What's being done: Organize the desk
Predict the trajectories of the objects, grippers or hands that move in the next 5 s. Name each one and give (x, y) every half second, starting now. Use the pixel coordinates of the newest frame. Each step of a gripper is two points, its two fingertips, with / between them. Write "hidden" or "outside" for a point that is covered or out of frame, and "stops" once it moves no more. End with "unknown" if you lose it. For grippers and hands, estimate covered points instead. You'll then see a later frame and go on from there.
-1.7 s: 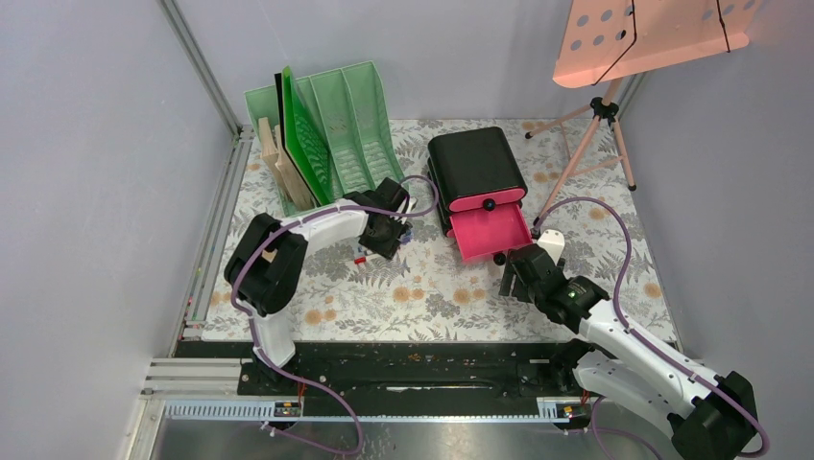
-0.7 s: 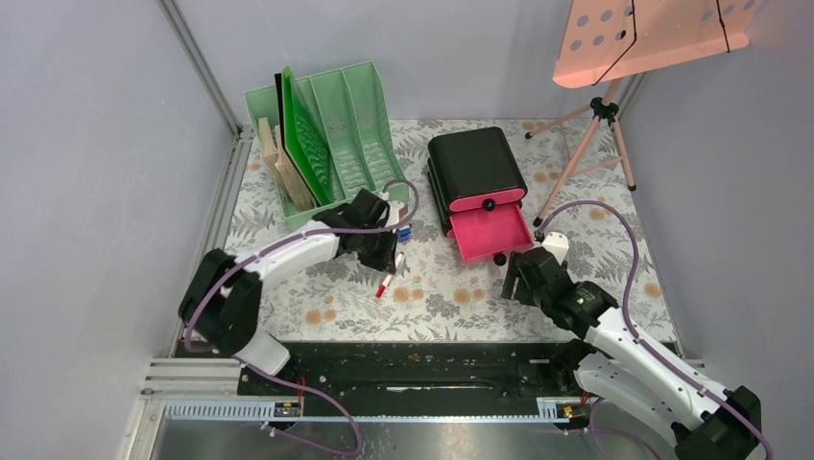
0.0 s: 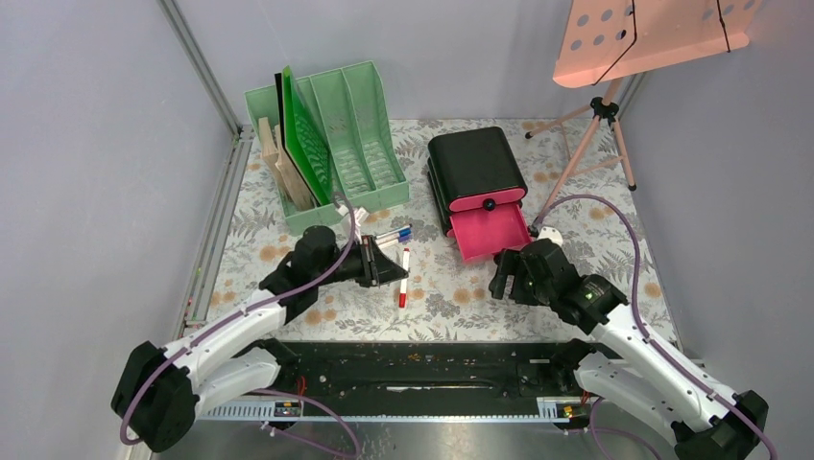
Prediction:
red-capped white marker: (404, 277) (403, 277) (402, 277) (401, 277) (400, 277) (409, 276) (445, 264) (480, 248) (500, 241) hidden hidden
robot's left gripper: (406, 274)/(407, 274) (404, 271)/(404, 271) (404, 275)/(405, 275) (404, 273)/(405, 273) (401, 274)/(403, 273) (396, 280)/(404, 276) (395, 282)/(403, 278) (394, 284)/(403, 280) (392, 285)/(402, 281) (377, 282)/(397, 279) (363, 260)/(390, 262)
robot's right gripper: (490, 286)/(521, 290) (468, 288)/(495, 294) (421, 303)/(442, 304) (393, 298)/(405, 297) (396, 297)/(397, 297) (403, 294)/(403, 294) (440, 277)/(441, 278) (474, 263)/(474, 263) (483, 239)/(488, 246) (480, 229)/(498, 249) (489, 247)/(510, 265)

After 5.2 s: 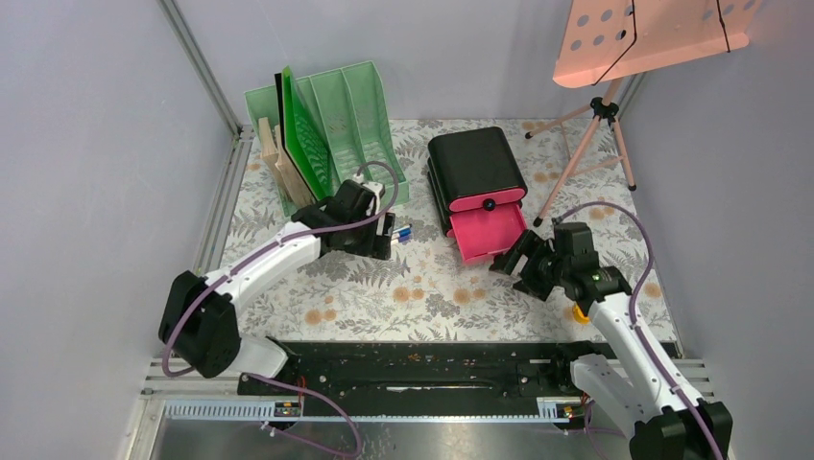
purple-capped white marker: (388, 245) (388, 245) (388, 245) (386, 253) (387, 270) (401, 286) (416, 311) (442, 310) (468, 306) stops
robot's left gripper: (361, 249)/(389, 254) (373, 244)/(394, 251) (378, 247)/(397, 254) (385, 254)/(388, 255) (384, 276)/(386, 276) (394, 301)/(395, 301) (415, 320)/(416, 320) (463, 319)/(465, 319) stops
robot's right gripper: (491, 267)/(513, 285) (492, 290)/(514, 309) (491, 293)/(513, 313) (491, 293)/(513, 312) (490, 292)/(511, 311) (488, 290)/(509, 309) (482, 289)/(501, 307) (475, 290)/(488, 305) (474, 290)/(481, 299) (473, 290)/(481, 300) (464, 292)/(471, 299)

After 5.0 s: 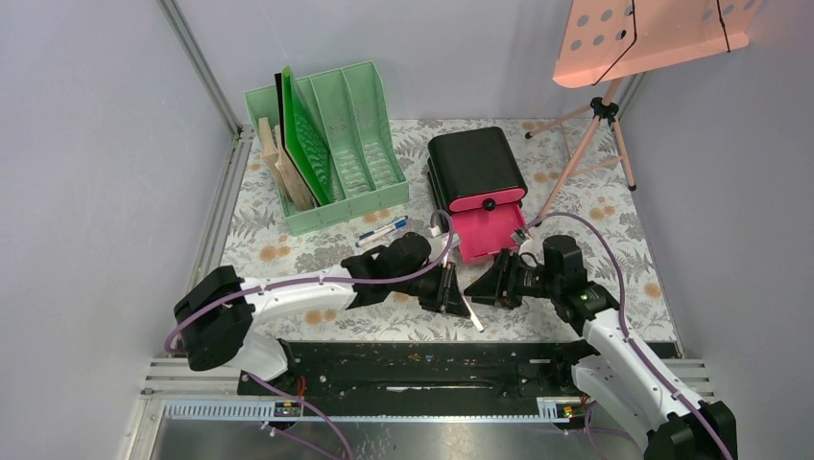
purple-capped white marker: (468, 309) (455, 300) (460, 300) (455, 307) (453, 344) (453, 356) stops
robot's left gripper: (468, 316)/(469, 316) (453, 307)/(455, 308) (461, 308)/(463, 308) (459, 303)/(460, 303) (439, 303)/(448, 303) (428, 336)/(449, 350) (415, 359)/(438, 364) (428, 358)/(443, 357) (439, 354)/(452, 351) (421, 352)/(442, 351) (419, 356)/(439, 353)
robot's right gripper: (464, 292)/(471, 298) (465, 292)/(476, 300) (462, 302)/(472, 308) (458, 308)/(462, 312) (459, 310)/(470, 316) (473, 316)/(492, 326) (478, 344)/(497, 356) (476, 350)/(491, 358) (467, 347)/(479, 355) (475, 337)/(489, 344) (478, 350)/(492, 357)

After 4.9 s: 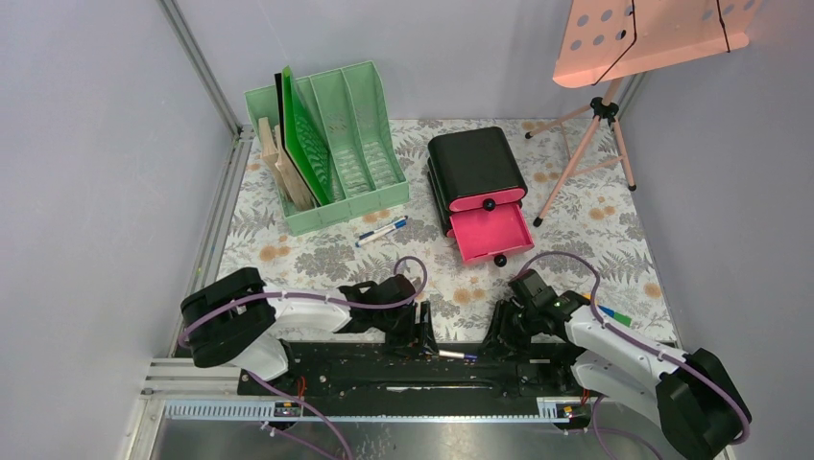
purple-capped white marker: (450, 355) (450, 354) (449, 352) (449, 352) (449, 352) (449, 352) (449, 352) (449, 352) (449, 352) (450, 351) (444, 333)
robot's left gripper: (416, 357)/(437, 354) (428, 356)/(446, 351) (429, 348)/(445, 344) (413, 354)/(432, 349) (422, 354)/(440, 351) (407, 338)/(425, 335) (386, 317)/(401, 309) (376, 317)/(393, 309) (369, 311)/(386, 303) (367, 310)/(384, 302) (373, 296)/(388, 290)
robot's right gripper: (480, 350)/(493, 357) (466, 349)/(479, 359) (459, 336)/(471, 346) (471, 345)/(486, 354) (465, 349)/(478, 358) (465, 336)/(483, 339) (444, 355)/(456, 348) (439, 353)/(450, 343) (442, 356)/(448, 348) (443, 352)/(447, 347) (439, 336)/(442, 333)

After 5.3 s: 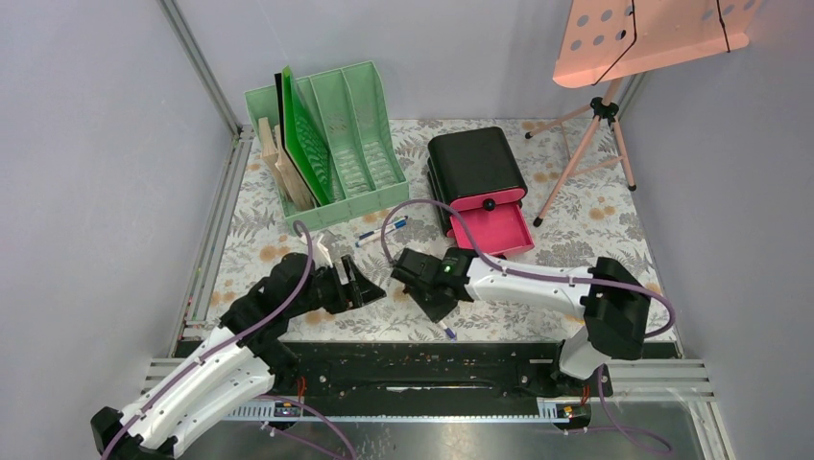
purple-capped white marker: (440, 320) (457, 286) (476, 250) (488, 233) stops
blue-capped white marker: (380, 234) (380, 234) (380, 234) (380, 234) (380, 234) (380, 234) (380, 234) (382, 235) (387, 249) (401, 268) (435, 275)
robot's left gripper: (366, 298)/(384, 292) (364, 297)/(385, 292) (364, 304)/(386, 298) (361, 301)/(385, 295) (358, 271)/(385, 268) (365, 234)/(390, 238) (368, 237)/(388, 244) (370, 238)/(383, 243) (377, 261)/(380, 262) (396, 281)/(399, 281) (439, 292)/(440, 291)
robot's right gripper: (435, 316)/(439, 313) (438, 276)/(442, 275) (482, 236)/(484, 238) (490, 215)/(501, 231) (491, 217)/(512, 240) (502, 260)/(528, 278) (499, 277)/(525, 295) (498, 276)/(524, 295) (498, 276)/(524, 294) (496, 273)/(521, 288) (466, 276)/(480, 286)

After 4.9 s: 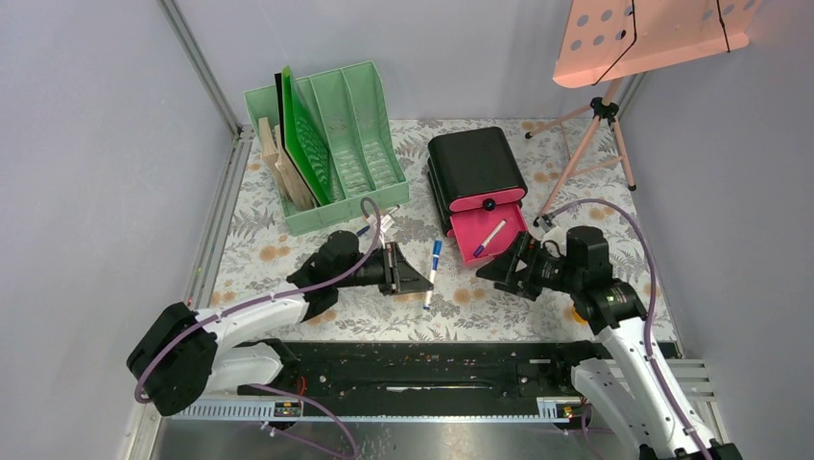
blue-capped white marker: (432, 274) (449, 280) (450, 283) (454, 284) (468, 276) (492, 252) (501, 230) (497, 228) (492, 235) (493, 241) (493, 241)
robot's left gripper: (431, 288)/(432, 287) (448, 294)/(449, 293) (450, 297)/(451, 296) (439, 300)/(448, 295) (400, 291)/(418, 290) (388, 297)/(406, 297) (386, 296)/(404, 297) (382, 297)/(401, 297) (378, 295)/(397, 296) (364, 274)/(386, 278) (362, 260)/(385, 267)
robot's right gripper: (476, 272)/(493, 284) (450, 280)/(458, 288) (448, 280)/(449, 280) (451, 284)/(452, 284) (469, 271)/(470, 272) (498, 248)/(499, 248) (501, 226)/(501, 227) (494, 207)/(503, 227) (495, 208)/(508, 231) (511, 247)/(534, 266) (521, 273)/(547, 292)

